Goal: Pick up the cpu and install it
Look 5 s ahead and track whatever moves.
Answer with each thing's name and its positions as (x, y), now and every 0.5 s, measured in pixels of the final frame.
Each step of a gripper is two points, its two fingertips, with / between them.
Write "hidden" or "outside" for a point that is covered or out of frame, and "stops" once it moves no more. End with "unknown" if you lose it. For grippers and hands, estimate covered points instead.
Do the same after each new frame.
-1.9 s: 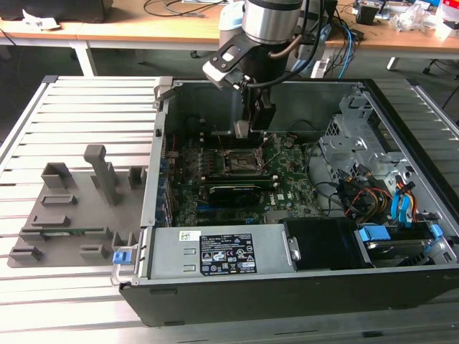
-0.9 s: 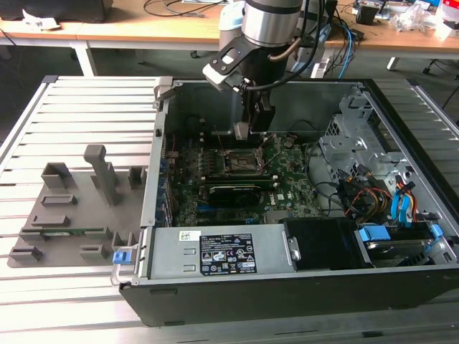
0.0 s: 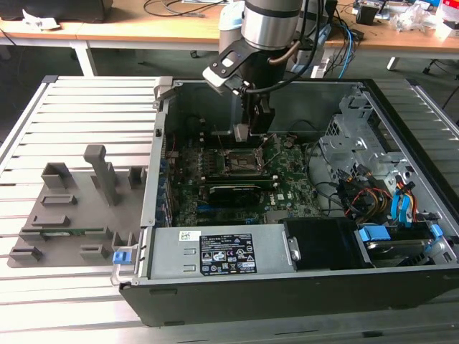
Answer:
square silver CPU: (246, 133) (246, 135) (245, 136) (245, 138) (245, 140) (245, 142) (245, 143) (244, 145) (244, 148) stops
gripper: (251, 147)/(246, 131) (250, 148)/(246, 132) (250, 150)/(246, 134) (250, 151)/(246, 135) (250, 154)/(246, 139) (249, 156)/(245, 141) (249, 158)/(245, 142) (249, 159)/(245, 143) (249, 162)/(245, 146) stops

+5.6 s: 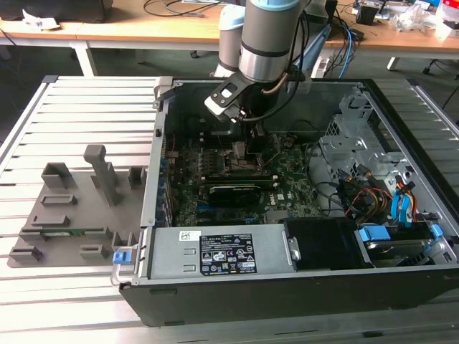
square silver CPU: (244, 150) (243, 152) (242, 155) (242, 157) stops
gripper: (248, 162)/(244, 147) (248, 164)/(244, 149) (247, 167)/(243, 152) (246, 169)/(243, 154) (245, 171)/(242, 156) stops

